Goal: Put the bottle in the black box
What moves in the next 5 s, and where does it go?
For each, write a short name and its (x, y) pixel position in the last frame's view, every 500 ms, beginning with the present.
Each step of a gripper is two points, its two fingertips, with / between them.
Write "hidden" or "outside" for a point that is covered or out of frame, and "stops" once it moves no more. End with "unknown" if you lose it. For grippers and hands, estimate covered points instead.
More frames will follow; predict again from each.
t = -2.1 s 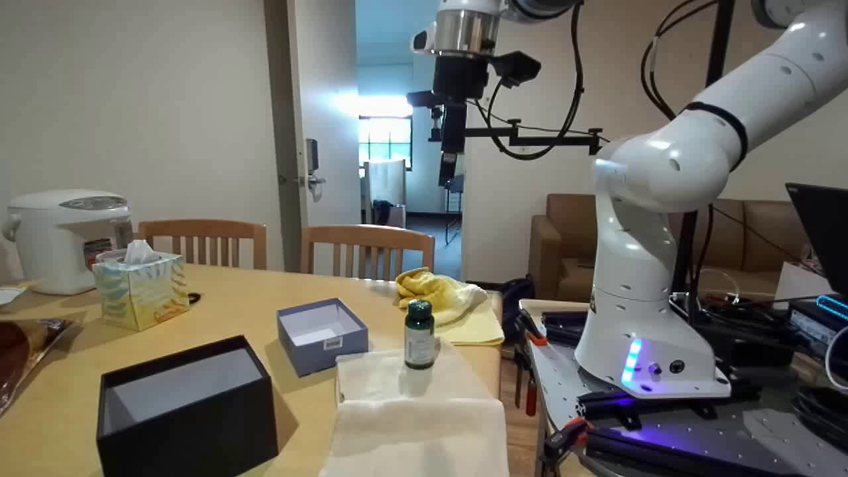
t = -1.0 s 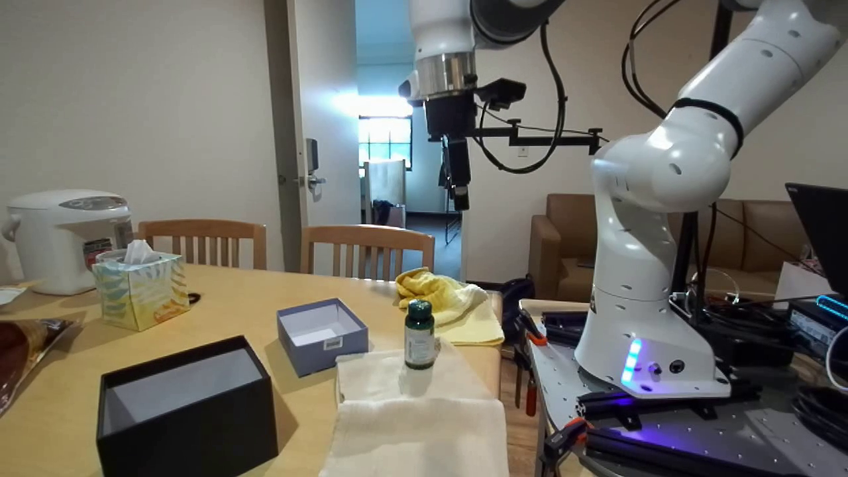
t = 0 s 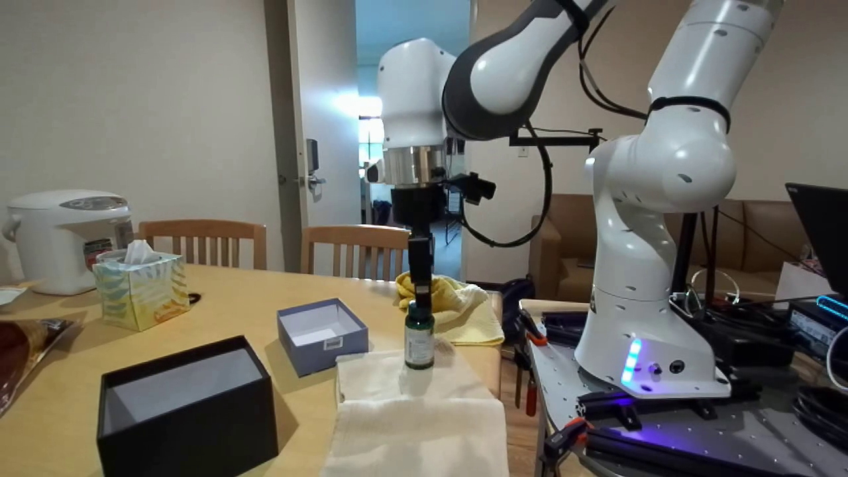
gripper: (426, 285)/(424, 306) (419, 286)/(411, 321) (424, 276)/(410, 309) (436, 296)/(422, 323) (440, 317)/(434, 330) (442, 322)/(439, 328) (441, 306)/(433, 324) (427, 297)/(418, 320) (418, 294)/(409, 318) (415, 304)/(408, 321) (416, 309)/(411, 320)

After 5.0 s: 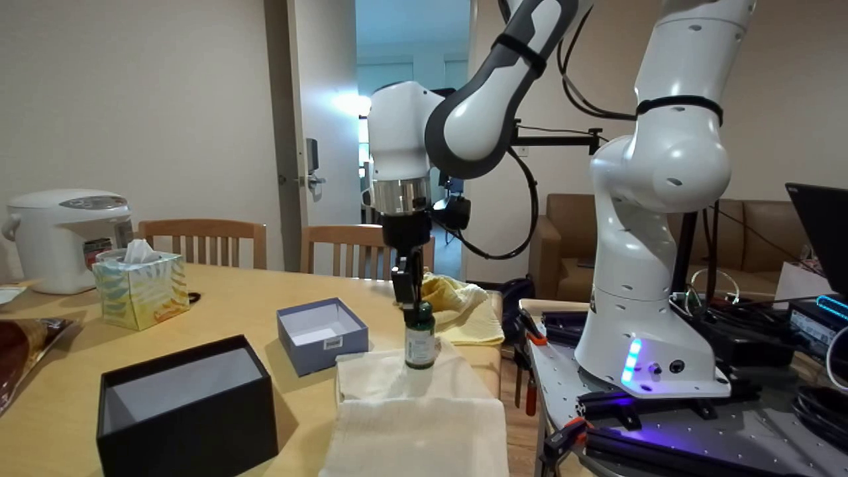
green bottle with white label: (419, 335) (421, 307) (422, 279) (371, 269) (312, 260) (253, 252) (229, 255) (221, 270) (223, 291) (219, 294) (213, 292)
gripper: (416, 309)/(411, 320) (413, 304)/(409, 315) (413, 258)/(411, 268) (386, 210)/(385, 218) (330, 199)/(326, 207) (254, 209)/(249, 221) (216, 212)/(208, 224) (211, 243)/(204, 256) (214, 262)/(205, 272) (208, 256)/(198, 266) (205, 255)/(195, 264)

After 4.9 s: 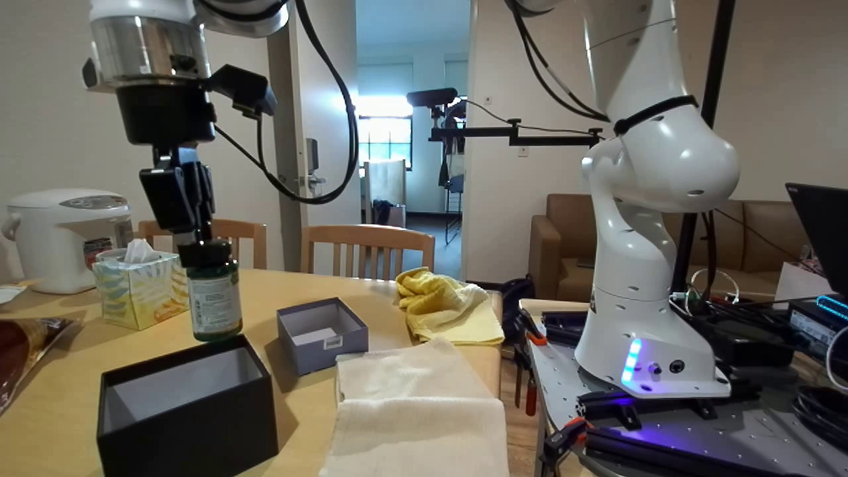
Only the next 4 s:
green bottle with white label: (213, 291) (213, 293) (213, 293) (199, 330) (199, 368) (202, 406) (192, 416) (171, 423) (164, 423)
gripper: (205, 255)/(195, 264) (205, 255)/(195, 265) (205, 255)/(195, 265) (192, 288)/(181, 300) (195, 342)/(185, 358) (196, 380)/(186, 399) (185, 386)/(175, 407) (160, 389)/(146, 410) (163, 387)/(142, 420)

